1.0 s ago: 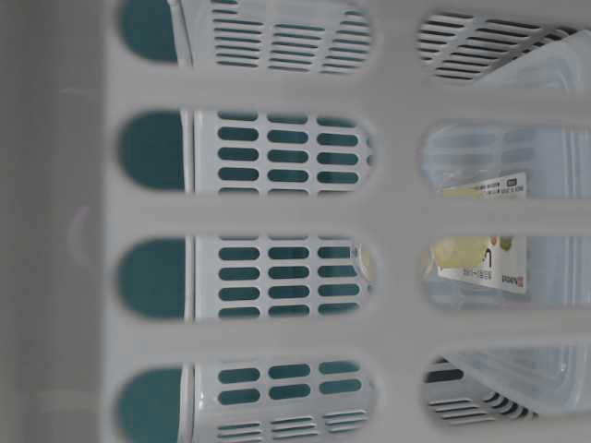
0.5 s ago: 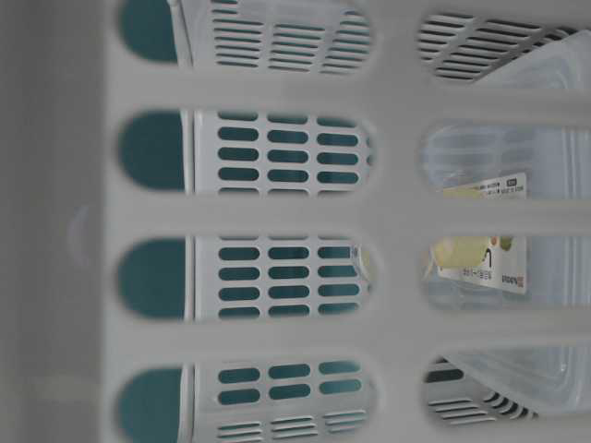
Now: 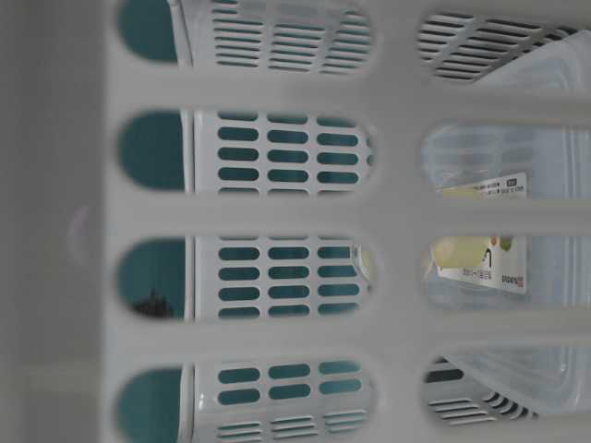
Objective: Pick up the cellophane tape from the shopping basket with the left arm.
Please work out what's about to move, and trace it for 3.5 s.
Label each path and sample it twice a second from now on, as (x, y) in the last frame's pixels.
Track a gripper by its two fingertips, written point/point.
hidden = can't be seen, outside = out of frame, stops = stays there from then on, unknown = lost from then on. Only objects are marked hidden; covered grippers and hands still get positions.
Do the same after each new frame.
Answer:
yellowish cellophane tape roll: (461, 228) (461, 228) (461, 228) (461, 228) (462, 228) (465, 228) (397, 225) (238, 217)
black robot gripper: (163, 297)/(152, 292) (310, 222)/(285, 231) (403, 225)/(385, 199) (441, 232)/(424, 195) (502, 235)/(482, 204) (495, 230)/(485, 203) (419, 222)/(416, 198) (257, 210)/(259, 190)

